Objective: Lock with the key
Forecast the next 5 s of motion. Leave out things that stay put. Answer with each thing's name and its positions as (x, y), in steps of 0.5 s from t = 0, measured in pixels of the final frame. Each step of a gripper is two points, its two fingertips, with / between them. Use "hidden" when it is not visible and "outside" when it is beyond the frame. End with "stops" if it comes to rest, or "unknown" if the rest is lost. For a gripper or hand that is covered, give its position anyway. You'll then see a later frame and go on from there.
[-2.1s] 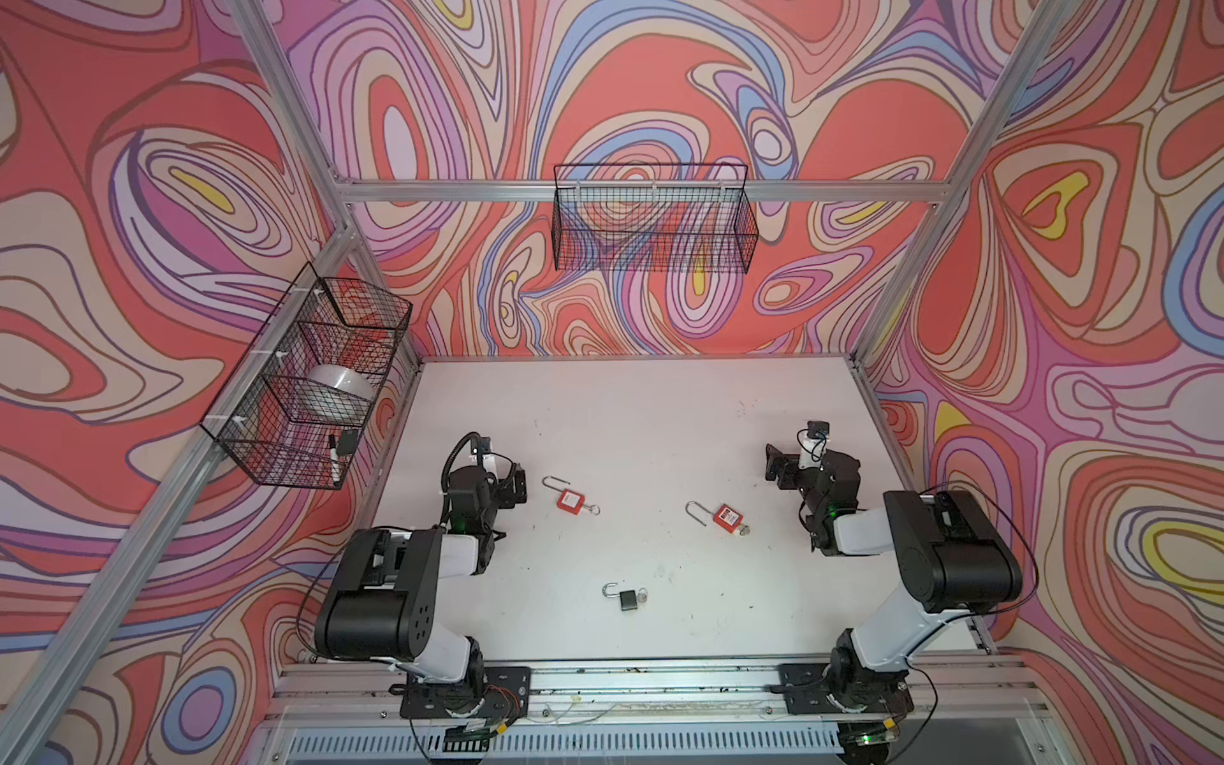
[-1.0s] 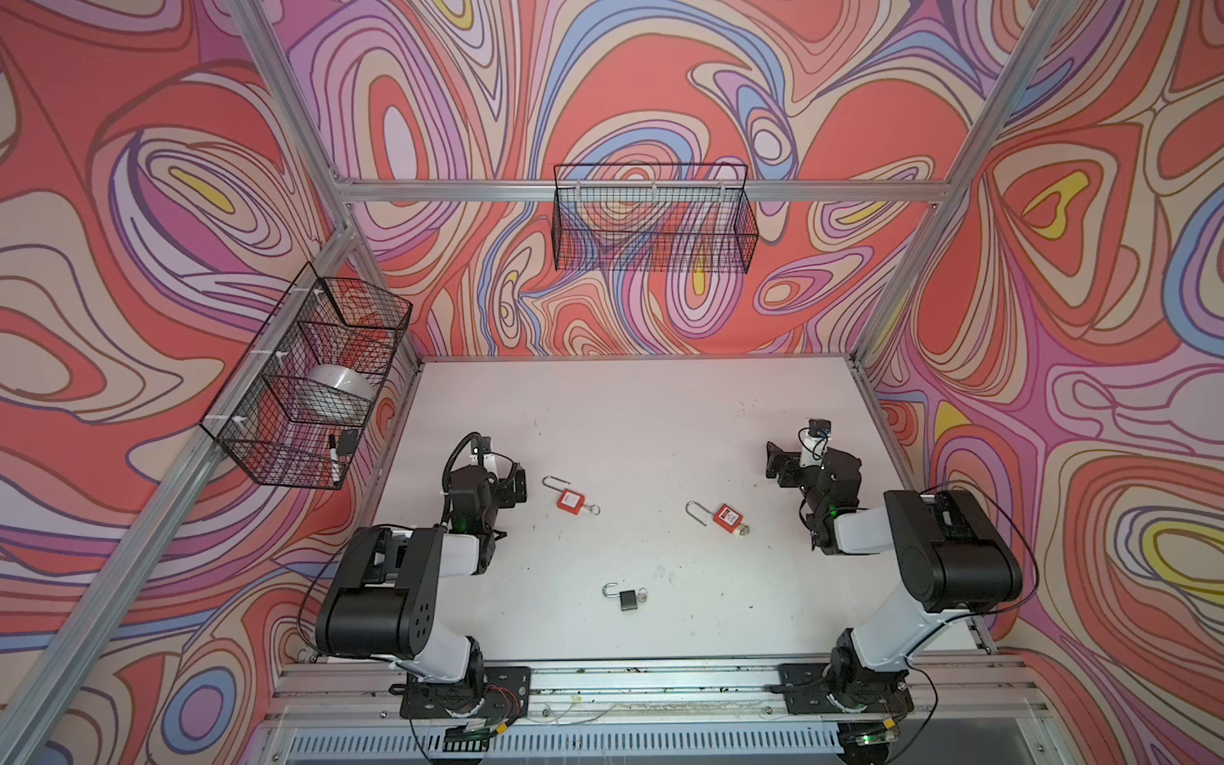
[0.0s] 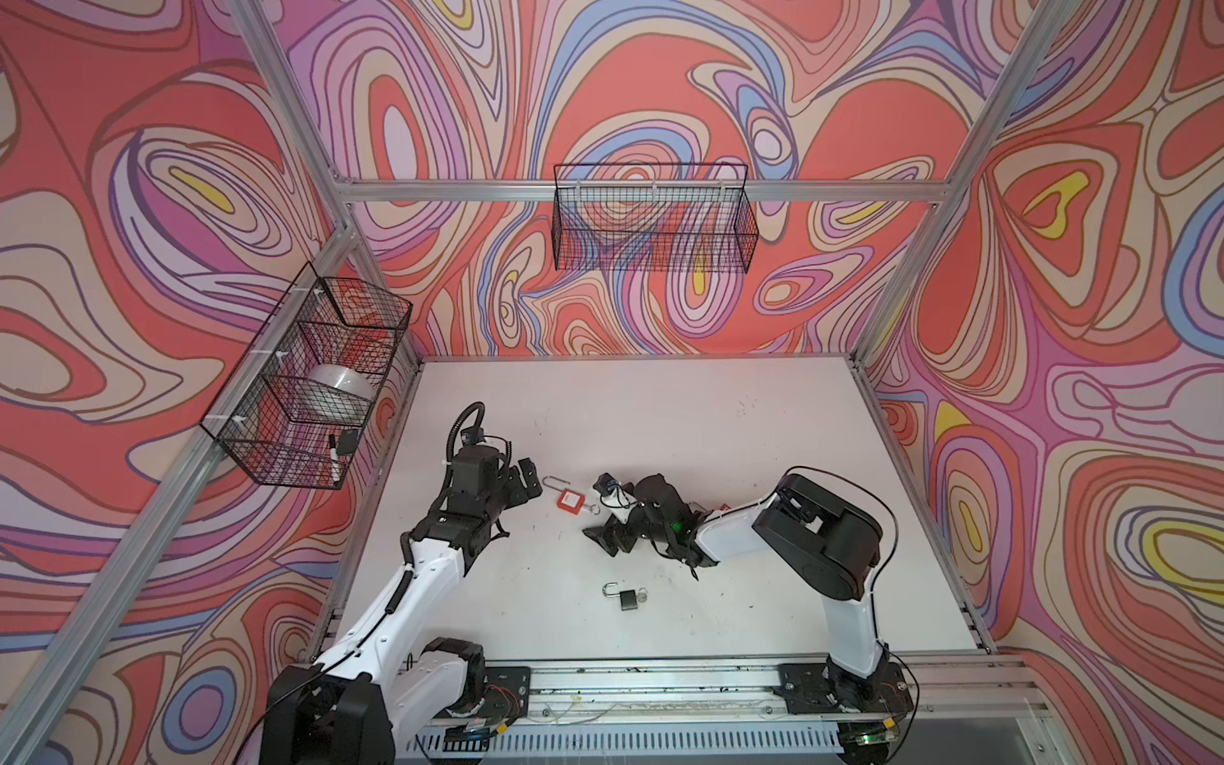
red padlock: (564, 495) (564, 495) (568, 502) (584, 489) (597, 464) (597, 459) (596, 451) (591, 411) stops
small silver key: (593, 509) hidden hidden hidden hidden hidden hidden (619, 426) (618, 413) hidden hidden
robot's left gripper: (488, 481)/(532, 466) (510, 499)/(544, 485) (524, 511)/(552, 498) (561, 494)/(577, 481) (595, 461)/(601, 451) (596, 456)/(599, 451) (597, 450)/(600, 446) (590, 404)/(592, 401) (588, 396)/(589, 392) (586, 394)/(587, 391) (576, 403)/(584, 396)
robot's right gripper: (584, 531)/(605, 499) (564, 518)/(578, 496) (562, 513)/(569, 500) (591, 493)/(599, 481) (595, 475)/(604, 464) (595, 470)/(604, 458) (589, 474)/(606, 450) (623, 427)/(635, 415) (611, 402)/(612, 402) stops

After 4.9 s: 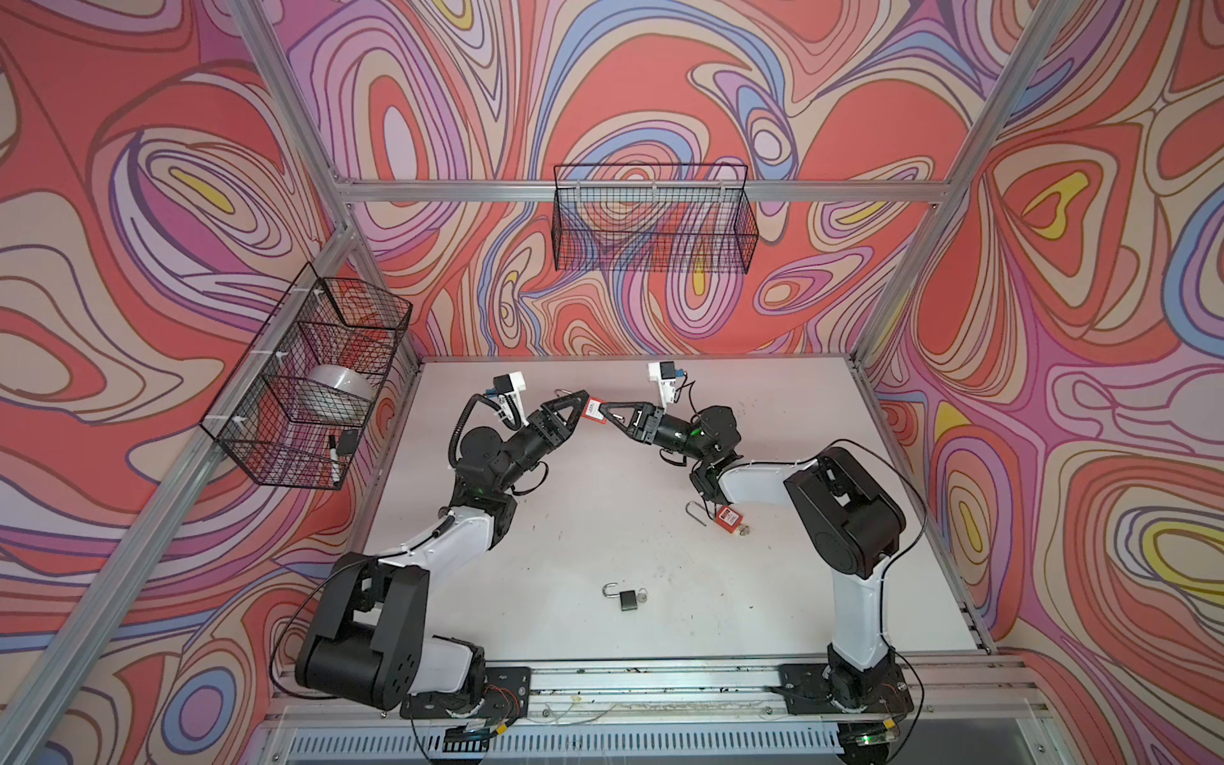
red padlock: (585, 405) (612, 398) (607, 410) (608, 411) (607, 409) (605, 404) (603, 402) stops
robot's right gripper: (601, 405)/(601, 405) (627, 399)/(627, 399) (624, 409)/(624, 409) (625, 411)/(624, 411) (625, 410)/(625, 409) (621, 401)/(619, 401) (618, 400)/(616, 400) (615, 398)/(614, 398) (609, 402)/(608, 402) (609, 404)/(607, 403) (627, 404)/(626, 405)

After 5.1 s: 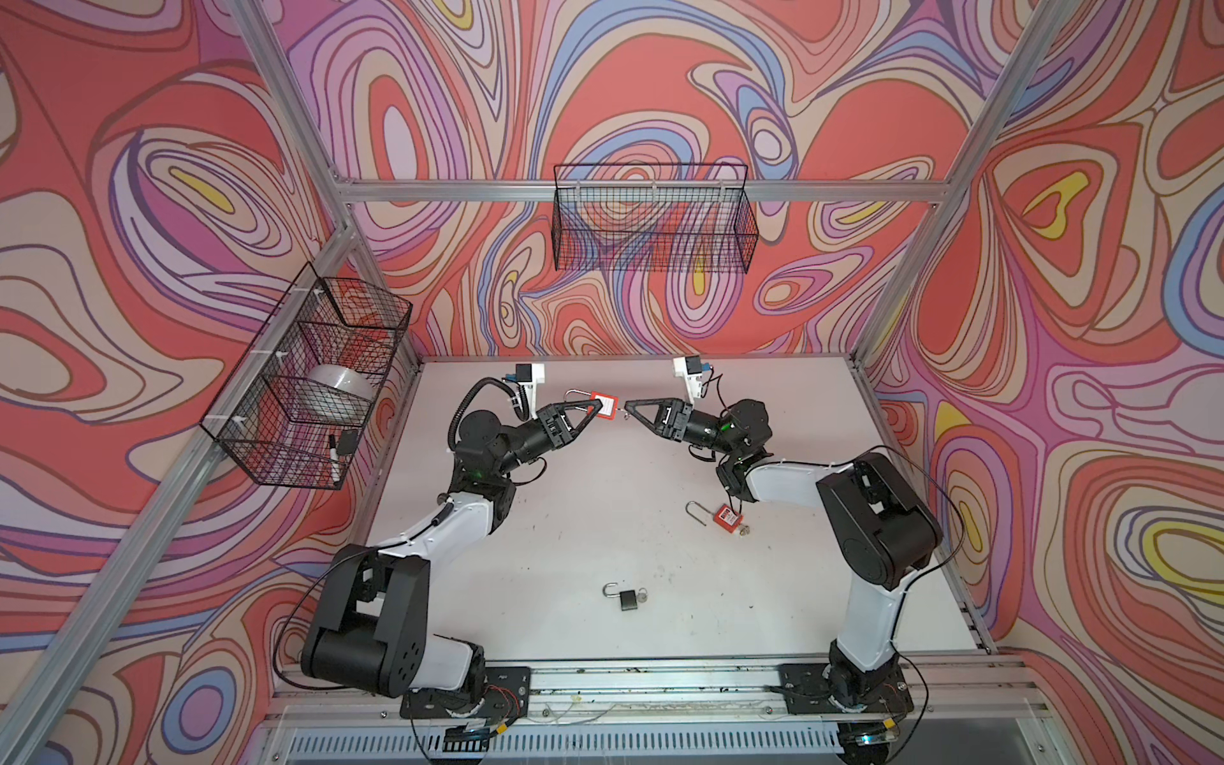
red padlock: (595, 402) (595, 404) (595, 404) (595, 404) (595, 404) (595, 405) (591, 411) (581, 434) (591, 490) (591, 501) (593, 501)
small silver key: (622, 413) (622, 415) (622, 415) (623, 415) (624, 415) (624, 417) (625, 425) (654, 436) (665, 455) (648, 471) (641, 474)
robot's left gripper: (599, 405)/(600, 404) (597, 406)/(599, 405) (595, 406)/(597, 404) (596, 407)/(598, 405) (597, 407)/(598, 405) (597, 408)/(599, 406) (592, 413)/(594, 411) (583, 436)/(586, 434) (593, 492)/(598, 489) (594, 503)/(599, 500) (587, 503)/(602, 496)
robot's right gripper: (628, 404)/(626, 405) (625, 409)/(625, 408) (615, 426)/(622, 423) (636, 407)/(640, 403) (628, 408)/(627, 407) (620, 410)/(620, 410) (631, 419)/(631, 419) (659, 433)/(659, 433) (670, 453)/(670, 453) (651, 471)/(651, 471) (647, 472)/(647, 472)

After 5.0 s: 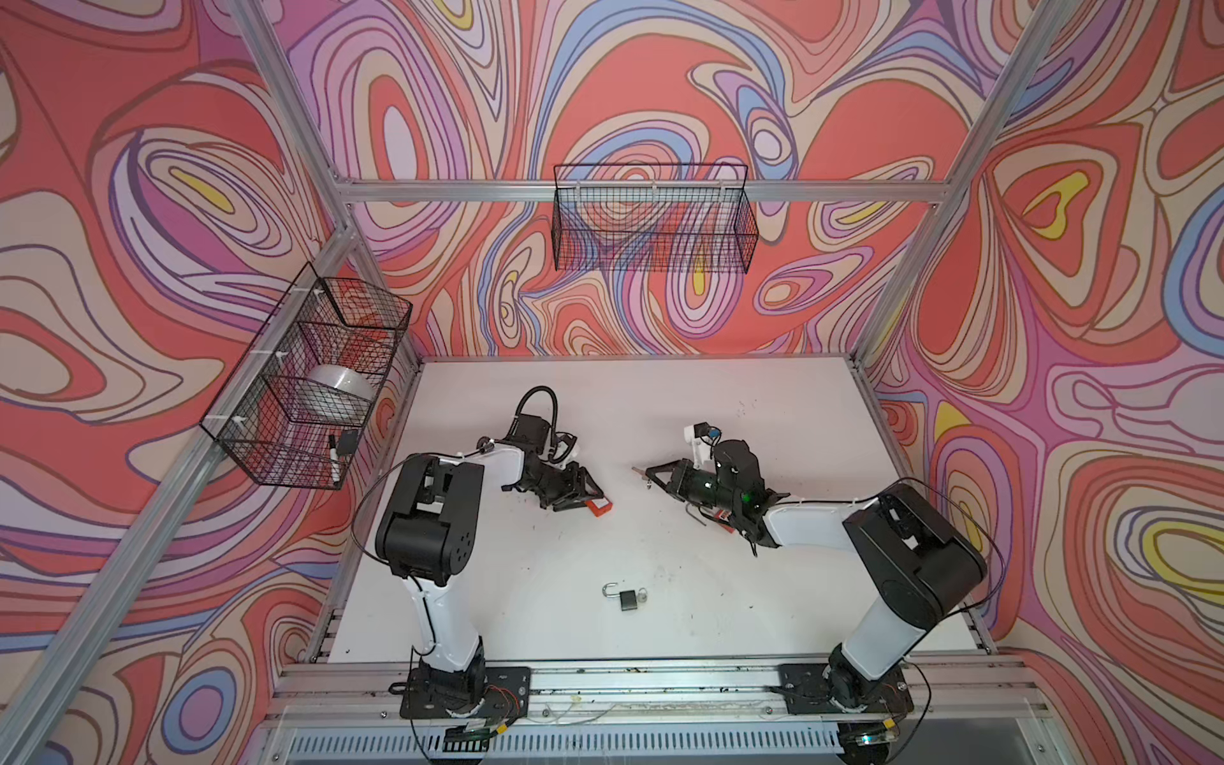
small silver key: (641, 474) (640, 483) (636, 492) (636, 500) (635, 507) (628, 507) stops
robot's left gripper: (587, 503)/(602, 496) (582, 493)/(601, 484) (590, 488)/(608, 478) (596, 487)/(613, 478) (593, 485)/(613, 475) (584, 472)/(606, 463) (583, 479)/(606, 470) (584, 480)/(607, 470) (585, 485)/(608, 475) stops
robot's right gripper: (647, 472)/(647, 472) (647, 480)/(647, 480) (640, 491)/(640, 491) (642, 497)/(642, 497) (641, 506)/(641, 506) (632, 503)/(633, 505) (626, 498)/(633, 508) (620, 496)/(629, 509) (623, 492)/(635, 510) stops

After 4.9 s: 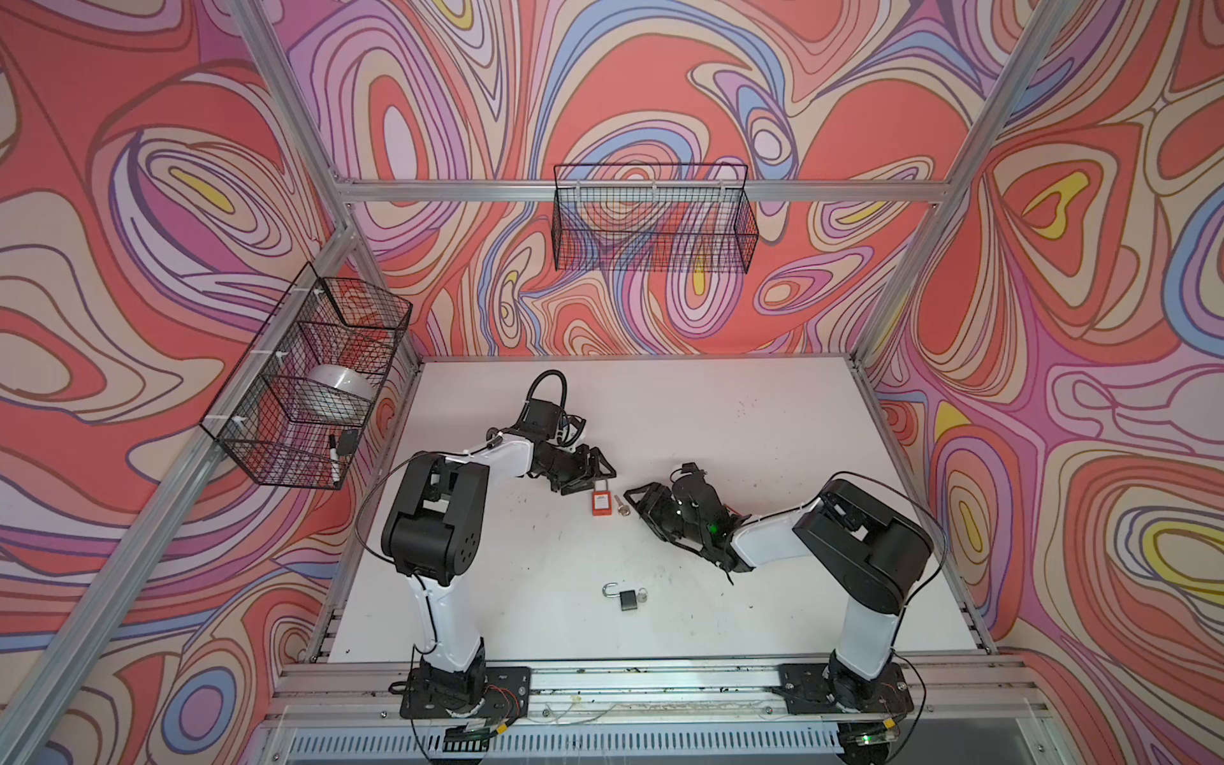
red padlock: (719, 516) (719, 516) (719, 516) hidden (719, 516) (718, 517) (713, 518) (708, 514) (678, 504) (646, 474) (639, 462)
robot's left gripper: (594, 485)/(615, 475) (593, 485)/(615, 475) (595, 485)/(614, 476) (591, 480)/(613, 470) (586, 468)/(610, 460) (585, 469)/(610, 461) (586, 469)/(610, 461) (588, 470)/(611, 461) (596, 466)/(619, 459) (614, 454)/(632, 450) (625, 452)/(639, 449)
robot's right gripper: (626, 494)/(639, 510) (626, 494)/(639, 509) (626, 494)/(639, 509) (621, 486)/(637, 499) (677, 460)/(712, 463) (707, 505)/(744, 503) (710, 527)/(735, 525) (714, 526)/(730, 525) (677, 515)/(691, 516) (646, 482)/(655, 485) (641, 473)/(649, 474)

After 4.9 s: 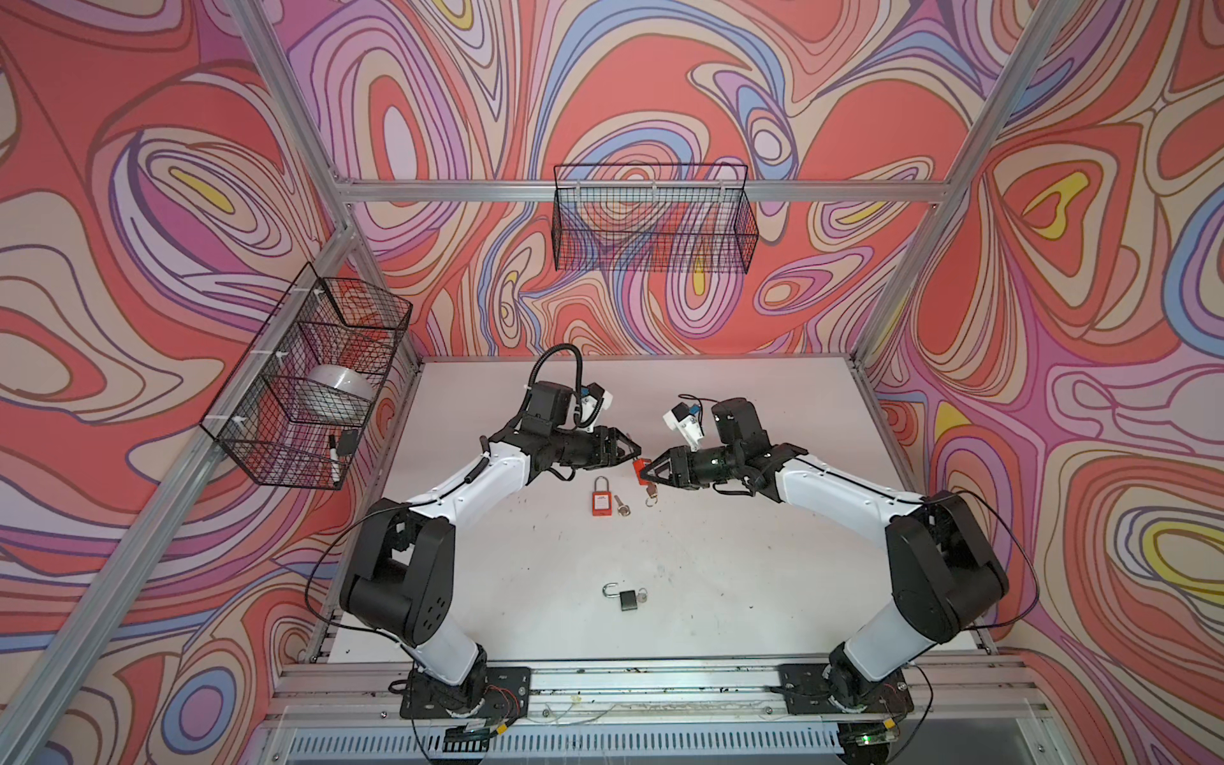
red padlock: (641, 463) (635, 459) (625, 455) (617, 450) (621, 442) (622, 441) (640, 428) (656, 417) (656, 448) stops
robot's left gripper: (625, 454)/(640, 451) (629, 445)/(635, 444) (629, 436)/(630, 436) (615, 438)/(617, 438) (621, 427)/(622, 426) (619, 425)/(620, 424) (604, 426)/(618, 412) (603, 418)/(616, 422) (609, 430)/(617, 445) (617, 437)/(621, 448) (625, 444)/(626, 445)
robot's right gripper: (642, 473)/(650, 475) (634, 470)/(643, 470) (630, 464)/(644, 461) (629, 459)/(647, 442) (618, 457)/(635, 441) (621, 446)/(627, 441) (638, 446)/(643, 441) (664, 424)/(667, 418) (669, 451)/(670, 444) stops

